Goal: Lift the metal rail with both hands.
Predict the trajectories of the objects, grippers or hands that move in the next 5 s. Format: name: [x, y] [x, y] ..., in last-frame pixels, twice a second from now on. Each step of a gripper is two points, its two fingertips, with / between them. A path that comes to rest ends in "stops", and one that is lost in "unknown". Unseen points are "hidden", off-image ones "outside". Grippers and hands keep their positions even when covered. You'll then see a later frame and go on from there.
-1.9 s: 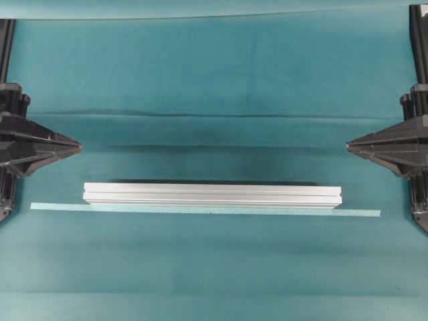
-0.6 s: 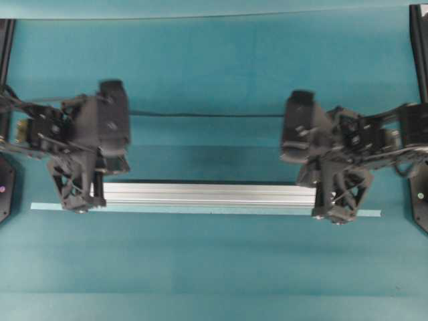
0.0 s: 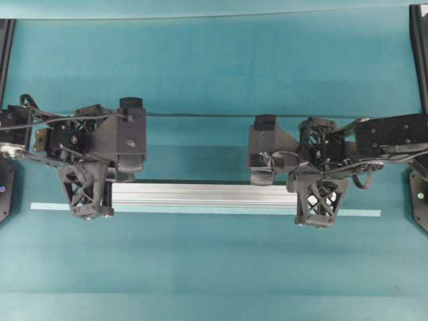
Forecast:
silver metal rail: [212, 195] [212, 195] [212, 195] [212, 195] [212, 195] [212, 195] [212, 195] [212, 195] [212, 192] [211, 179] [213, 166]
robot's left gripper: [143, 179]/[143, 180] [138, 167]/[134, 209] [149, 173]/[145, 218] [156, 173]/[152, 215] [156, 176]/[153, 217] [156, 176]/[153, 216] [154, 181]/[152, 212] [153, 191]/[152, 206] [150, 188]/[149, 204] [144, 176]/[144, 193] [143, 161]/[142, 180]
robot's right gripper: [285, 190]/[286, 188] [277, 212]/[280, 172] [279, 219]/[281, 176] [277, 214]/[279, 172] [275, 217]/[276, 176] [271, 218]/[272, 178] [272, 214]/[273, 182] [273, 208]/[274, 191] [274, 209]/[275, 192] [279, 195]/[281, 177] [286, 182]/[288, 162]

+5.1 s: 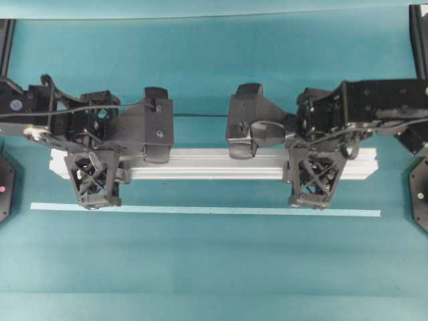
silver metal rail: [213, 164] [220, 147] [214, 129] [215, 123] [215, 117] [214, 126] [212, 147] [210, 167] [209, 181] [209, 190] [211, 194]
robot's left gripper: [142, 160]/[141, 178] [141, 144]/[141, 164] [132, 125]/[132, 147] [135, 113]/[135, 137] [135, 113]/[136, 137] [137, 127]/[137, 149] [138, 149]/[138, 168] [140, 161]/[140, 178] [144, 173]/[145, 189] [149, 184]/[150, 199] [152, 187]/[153, 202]
robot's right gripper: [288, 180]/[290, 159] [302, 167]/[304, 144] [303, 152]/[305, 127] [307, 140]/[309, 114] [307, 140]/[309, 114] [304, 154]/[307, 130] [292, 174]/[294, 154] [281, 184]/[283, 165] [275, 196]/[277, 179] [275, 206]/[277, 189] [275, 208]/[276, 191]

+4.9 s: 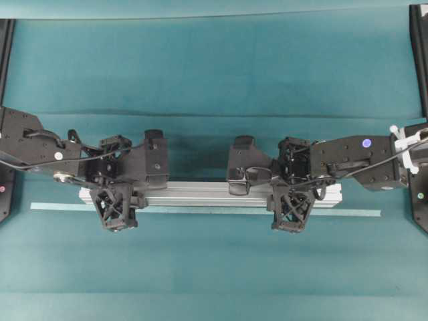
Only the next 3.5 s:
robot's left gripper: [150, 187]/[151, 202] [153, 188]/[154, 203] [151, 188]/[152, 203] [149, 189]/[150, 203] [150, 189]/[151, 204] [149, 186]/[150, 209] [148, 180]/[150, 216] [148, 176]/[150, 214]
robot's right gripper: [274, 207]/[276, 191] [275, 208]/[277, 191] [275, 208]/[276, 191] [275, 208]/[277, 192] [275, 208]/[277, 192] [275, 209]/[277, 192] [282, 223]/[286, 184] [280, 211]/[285, 172]

